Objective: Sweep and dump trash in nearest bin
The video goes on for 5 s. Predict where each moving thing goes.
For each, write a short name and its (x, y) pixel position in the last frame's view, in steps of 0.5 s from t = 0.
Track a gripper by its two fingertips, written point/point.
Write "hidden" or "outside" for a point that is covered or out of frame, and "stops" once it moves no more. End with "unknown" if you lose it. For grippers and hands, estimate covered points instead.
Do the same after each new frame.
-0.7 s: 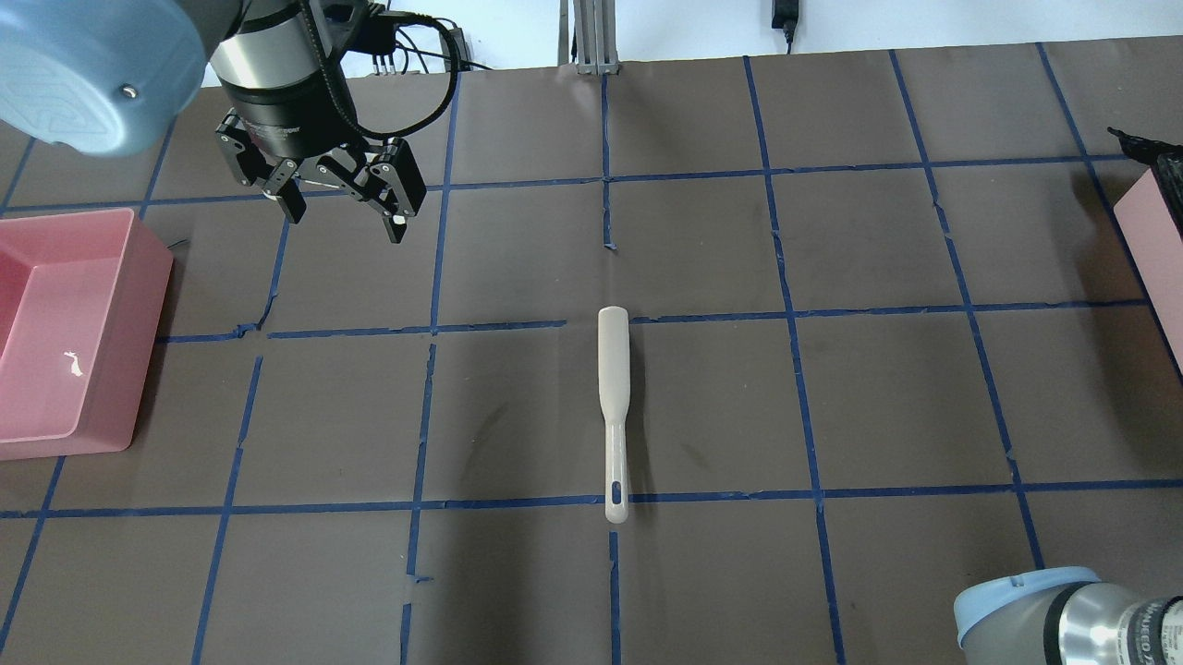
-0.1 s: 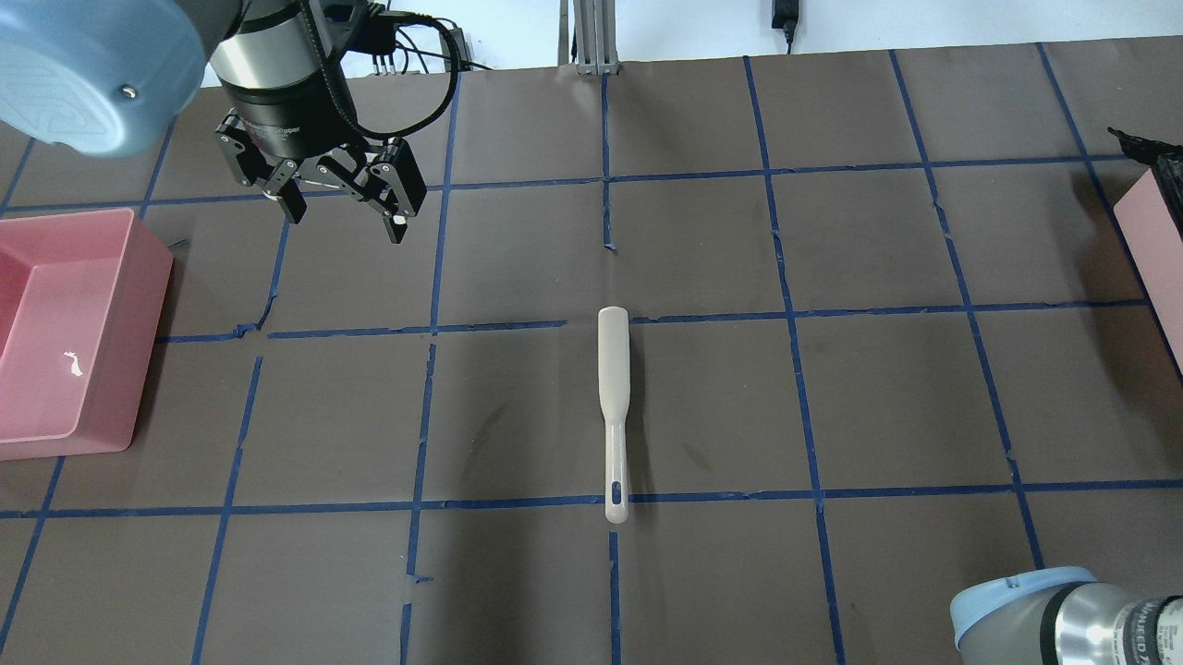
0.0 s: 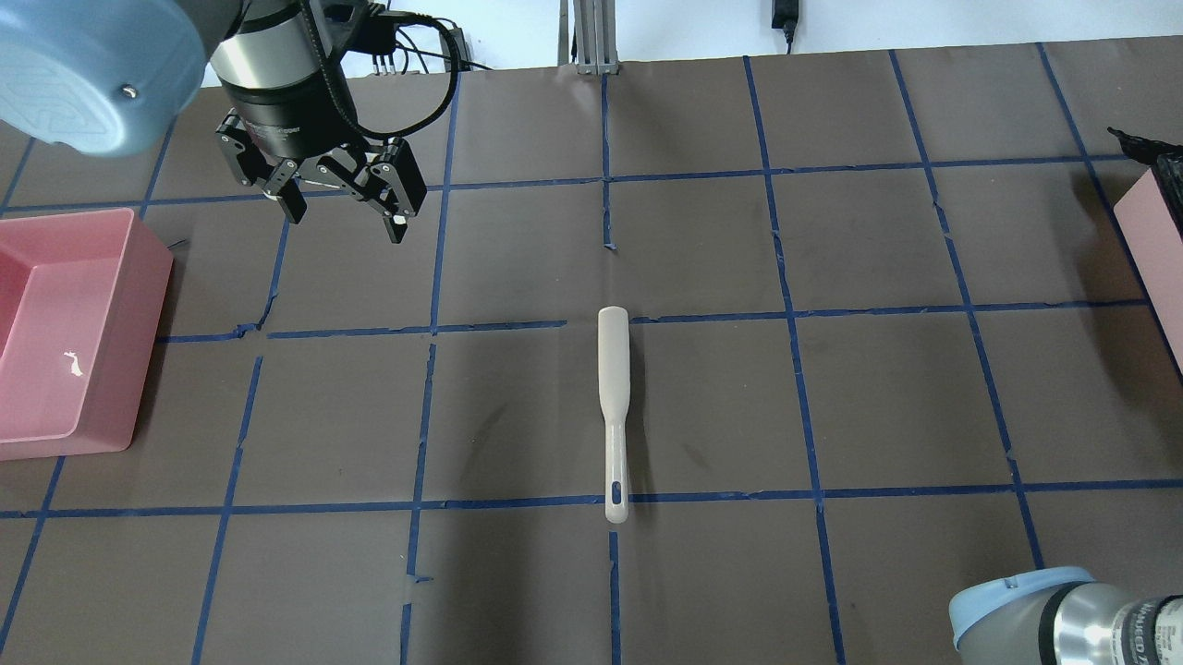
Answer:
white plastic dustpan: hidden hidden hidden hidden (1179, 198) (1123, 152) (980, 116) (823, 80) (741, 89) (666, 99) (653, 107)
robot's left gripper: (306, 217)/(398, 234) (306, 217)/(398, 234) (307, 216)/(398, 234) (306, 216)/(398, 233) (305, 216)/(397, 233) (306, 215)/(397, 233) (309, 210)/(401, 226) (322, 186)/(411, 201) stops
robot's right gripper: outside outside outside outside outside outside (1137, 76)/(1155, 67) (892, 50)/(914, 46) (775, 58)/(799, 56) (716, 78)/(741, 76) (668, 110)/(694, 108)

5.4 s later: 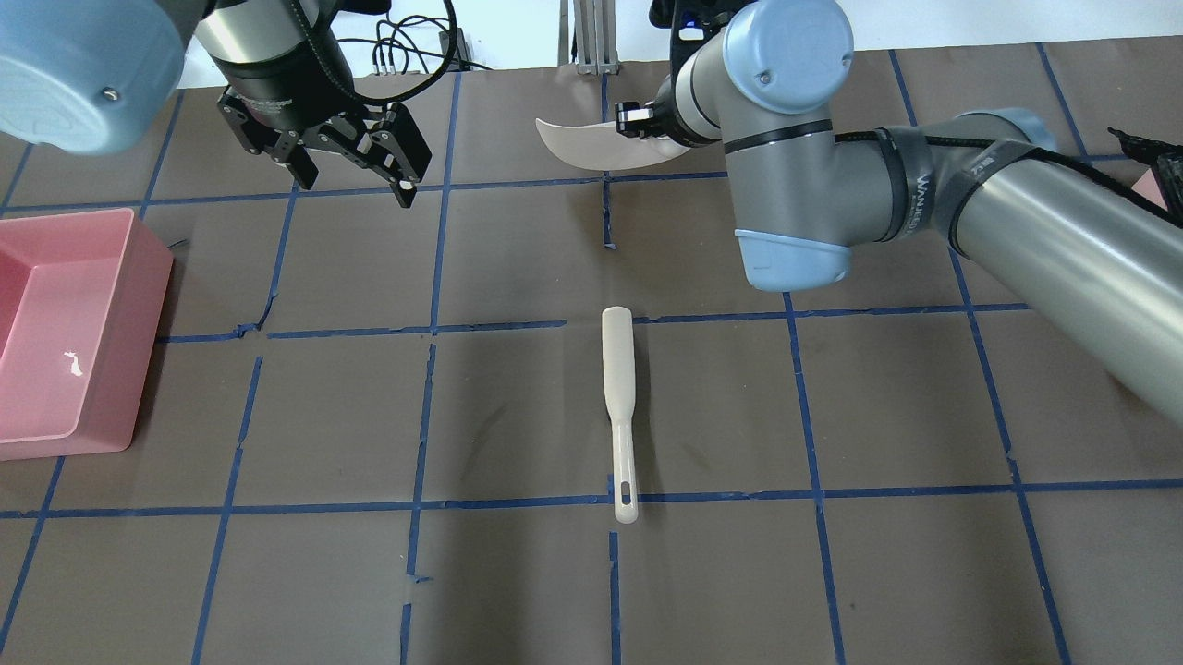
white plastic dustpan: (614, 144) (597, 166) (593, 168) (591, 170) (589, 171) (587, 171) (588, 181) (595, 195) stops
robot's right gripper: (642, 131)/(668, 130) (617, 156)/(642, 155) (613, 157)/(638, 156) (612, 160)/(637, 159) (611, 165)/(636, 164) (608, 157)/(633, 156) (601, 165)/(626, 163) (591, 163)/(633, 160) (606, 141)/(657, 137) (665, 158)/(742, 156) (765, 217)/(857, 218)

